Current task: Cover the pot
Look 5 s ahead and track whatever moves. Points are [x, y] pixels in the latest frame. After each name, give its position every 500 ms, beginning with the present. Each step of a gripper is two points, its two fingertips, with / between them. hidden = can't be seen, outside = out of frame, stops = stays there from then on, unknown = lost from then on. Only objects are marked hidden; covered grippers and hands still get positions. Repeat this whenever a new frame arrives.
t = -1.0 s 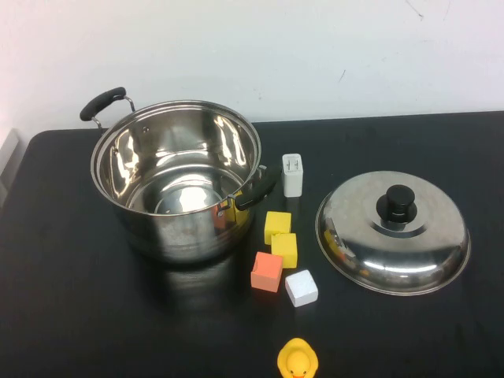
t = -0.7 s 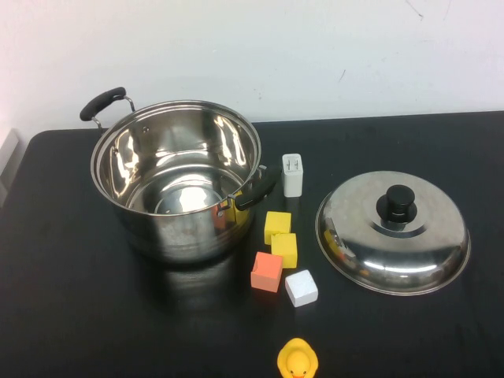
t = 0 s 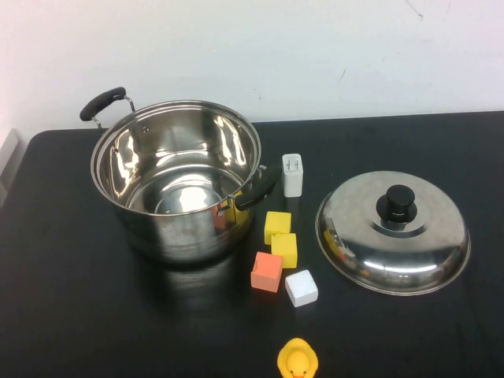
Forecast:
steel pot lid with black knob: [393, 232] [393, 232] [393, 232] [393, 232] [394, 232] [395, 230] [397, 228] [318, 123] [213, 100] [180, 134] [180, 142]
robot's right gripper: outside outside outside outside [410, 153]/[446, 140] [381, 205]/[412, 191] [393, 190]/[413, 181] [358, 54]/[382, 39] [161, 63]/[181, 49] [155, 100]/[174, 87] [152, 106]/[170, 92]

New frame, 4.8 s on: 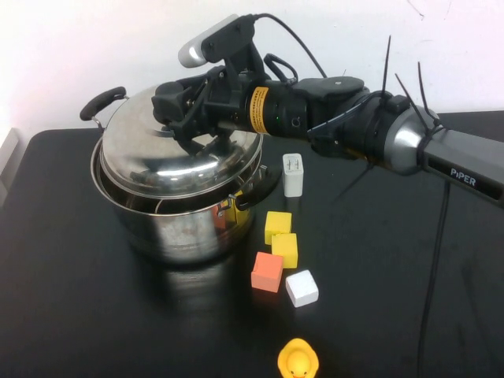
steel pot lid with black knob: [181, 139] [177, 145] [175, 150] stops
robot's right gripper: [155, 104]/[173, 91] [147, 121]/[164, 107] [151, 118]/[169, 104] [153, 123]/[170, 109] [141, 119]/[171, 94] outside [387, 108]/[387, 108] outside outside outside outside

